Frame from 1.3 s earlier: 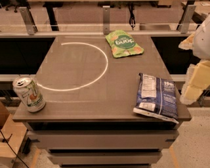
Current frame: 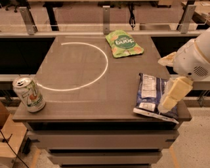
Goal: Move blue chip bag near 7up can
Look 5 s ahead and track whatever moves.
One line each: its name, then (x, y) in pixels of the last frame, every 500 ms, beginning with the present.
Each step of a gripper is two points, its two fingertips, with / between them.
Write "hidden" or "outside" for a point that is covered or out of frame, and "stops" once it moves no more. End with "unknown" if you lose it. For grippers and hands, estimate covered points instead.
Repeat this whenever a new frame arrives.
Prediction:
blue chip bag: (157, 97) (157, 97) (157, 97) (157, 97) (156, 96) (152, 91) (146, 81) (138, 82) (115, 87) (84, 95) (68, 97)
robot gripper: (159, 62)/(161, 110) (155, 72)/(155, 117) (156, 80)/(153, 122) (155, 86)/(151, 115) (152, 92)/(150, 102) (147, 85)/(146, 92) (140, 74)/(140, 79) (132, 76)/(132, 81) (111, 81)/(110, 86) (78, 90)/(77, 95) (62, 93)/(61, 98)

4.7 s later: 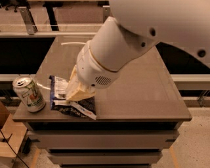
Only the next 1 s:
blue chip bag: (73, 98) (65, 97) (57, 96)
robot gripper: (67, 93)/(66, 98) (59, 93)/(59, 98) (52, 93)/(51, 98)

